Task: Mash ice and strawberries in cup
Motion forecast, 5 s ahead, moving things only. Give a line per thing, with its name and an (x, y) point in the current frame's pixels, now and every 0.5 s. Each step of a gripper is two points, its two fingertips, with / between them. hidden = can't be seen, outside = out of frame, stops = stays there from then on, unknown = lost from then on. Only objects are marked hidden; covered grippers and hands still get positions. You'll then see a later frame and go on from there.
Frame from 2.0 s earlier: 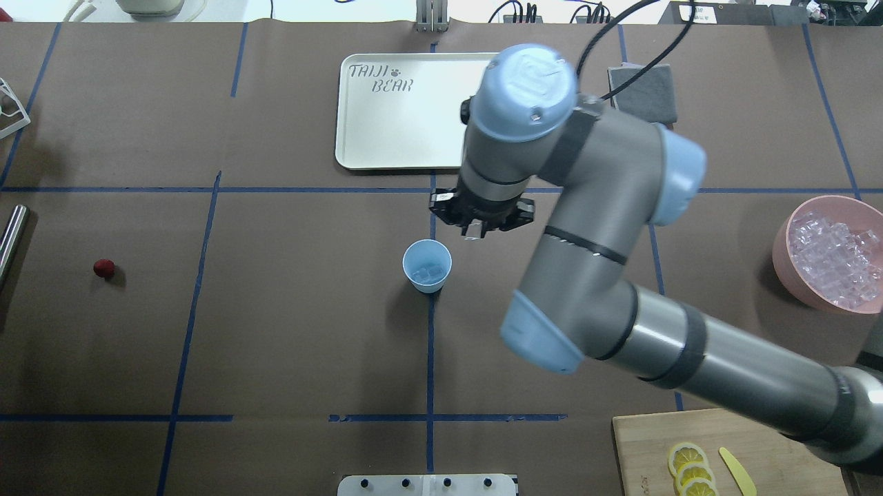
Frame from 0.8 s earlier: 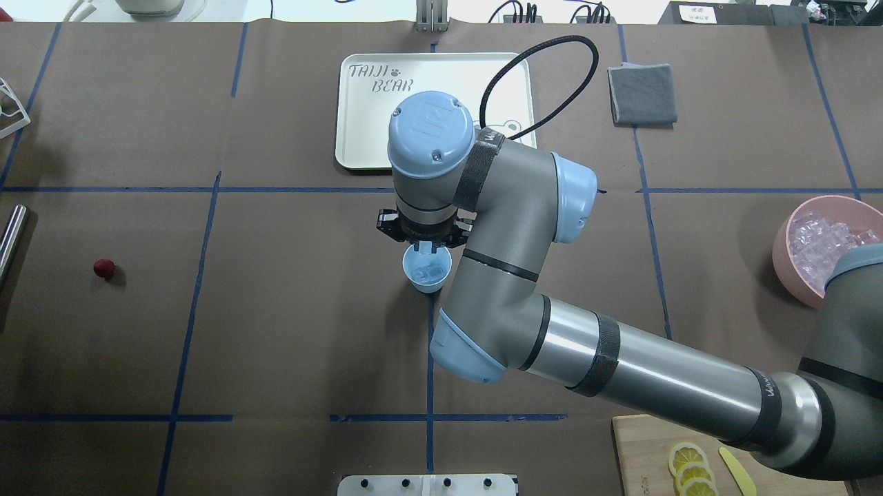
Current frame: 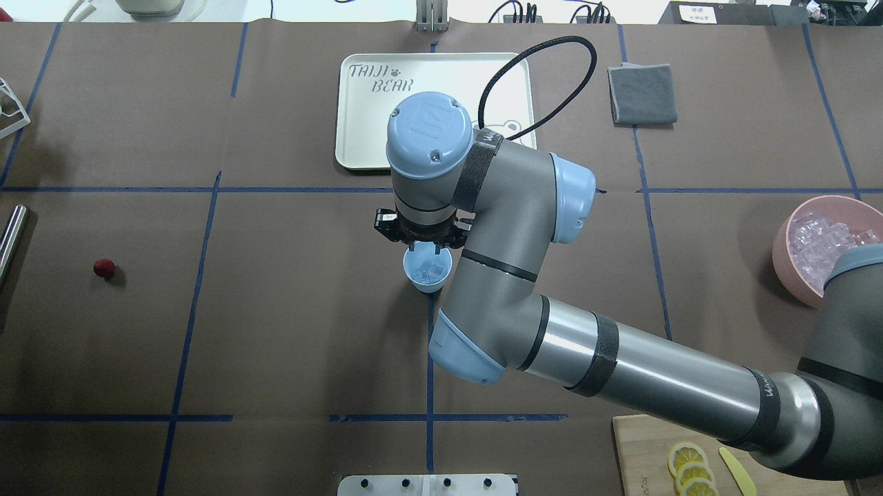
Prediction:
robot's left gripper: outside outside outside outside (30, 210)/(82, 212) (75, 244)/(124, 244) (77, 253)/(125, 253) (83, 257)/(129, 258) (85, 260)/(129, 261) (84, 263)/(126, 264) (91, 264)/(123, 265)
robot's right gripper: (413, 246)/(436, 248) (410, 244)/(436, 247) (386, 232)/(443, 238) (401, 197)/(460, 205) (538, 125)/(597, 129) (778, 83)/(831, 77) (878, 120)/outside outside stops

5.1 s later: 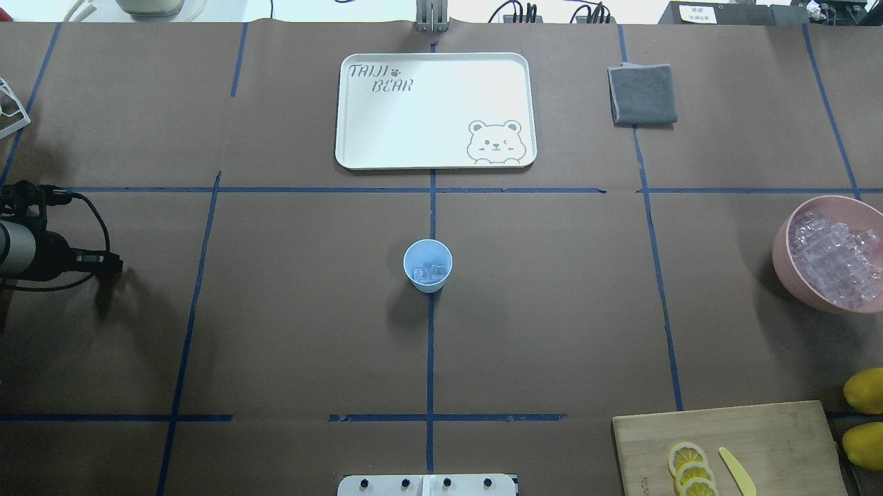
red strawberry: hidden hidden hidden (264, 208) (367, 219) (416, 242) (421, 249) (421, 254) (420, 260) stops
robot's left gripper: (94, 265)/(120, 265) (96, 274)/(113, 275) (145, 250)/(163, 250) (260, 207)/(279, 202) (372, 221)/(391, 214) (413, 247)/(432, 240) (415, 253)/(433, 247) (413, 255)/(435, 247) (399, 257)/(446, 241) (353, 239)/(408, 227) (216, 203)/(275, 204)

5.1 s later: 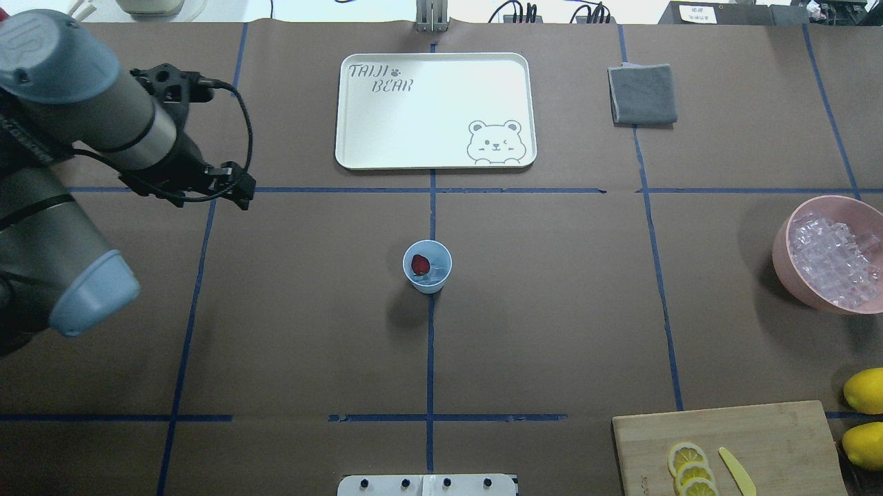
steel muddler with black tip: hidden hidden (6, 254) (6, 254) (6, 254) (6, 254) (6, 254) (6, 254) (6, 254) (7, 253) (17, 225)
robot's left gripper: (183, 200)/(243, 203) (11, 197)/(71, 208) outside/(38, 210) outside/(26, 224) outside/(26, 226) outside/(29, 224) outside/(28, 226) outside/(37, 231) outside/(39, 232) (11, 232)/(29, 233) (21, 204)/(36, 205)

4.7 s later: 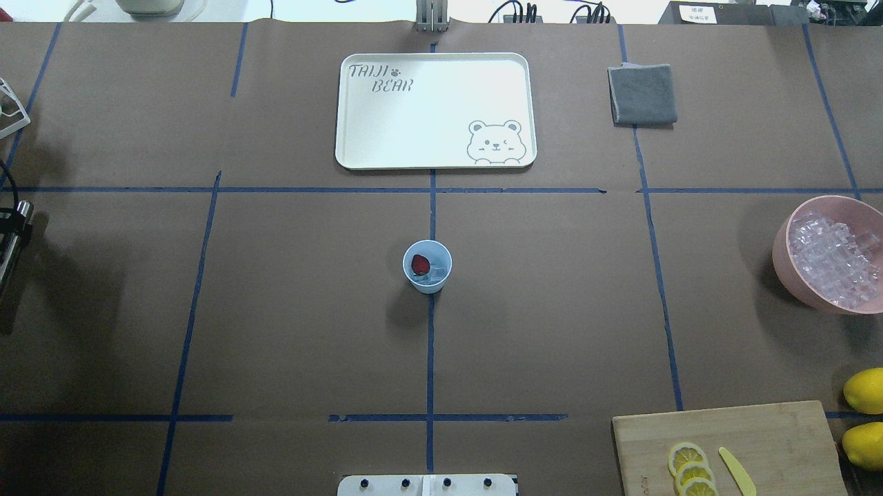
steel muddler with black tip: (8, 252) (22, 211) (102, 150) (201, 101) (288, 107) (349, 136) (379, 161) (406, 166) (413, 182) (417, 195) (420, 203)
robot's left gripper: (15, 228)/(30, 229) (30, 179)/(45, 181) (86, 80)/(102, 85) (213, 57)/(229, 64) (281, 45)/(299, 51) (353, 100)/(371, 106) (371, 121)/(390, 126) (402, 129)/(419, 136) (407, 148)/(423, 155) (413, 163)/(429, 169) (413, 170)/(429, 177)

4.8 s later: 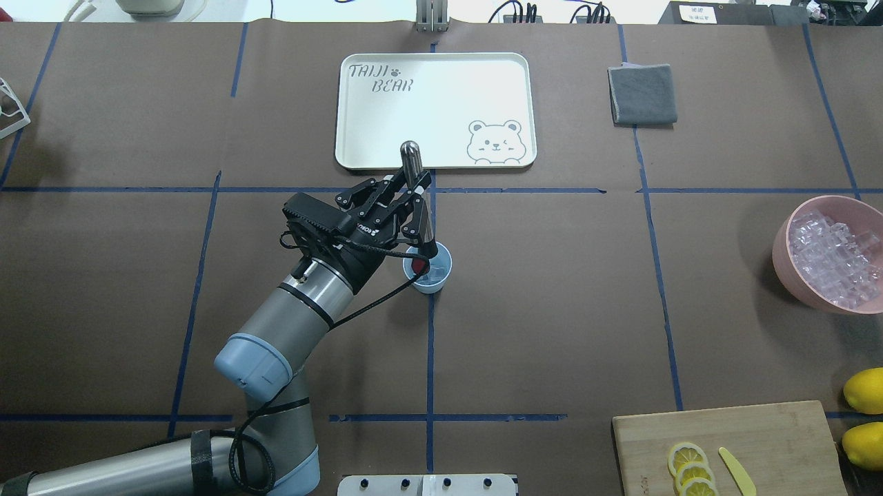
steel muddler with black tip: (419, 200) (420, 207) (421, 214) (424, 203) (416, 176) (349, 161) (225, 161) (125, 185) (49, 234) (23, 243) (10, 242)
robot's left gripper: (414, 167)/(430, 174) (415, 179)/(430, 185) (417, 185)/(432, 192) (419, 171)/(435, 178) (419, 142)/(437, 151) (358, 104)/(373, 110) (232, 104)/(244, 104) (110, 156)/(122, 153) (52, 204)/(66, 201) (7, 227)/(23, 228) outside/(7, 236)

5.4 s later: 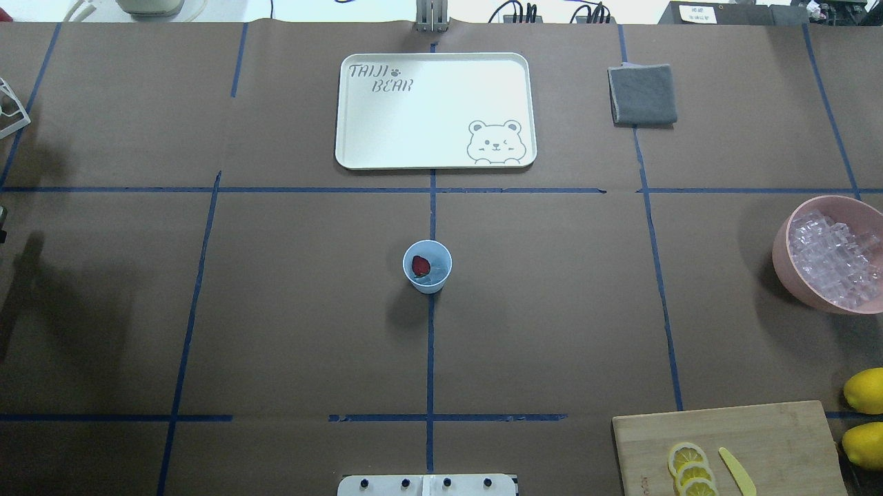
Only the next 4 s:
robot's left gripper: outside/(3, 236) outside/(7, 231) outside outside outside outside outside stops

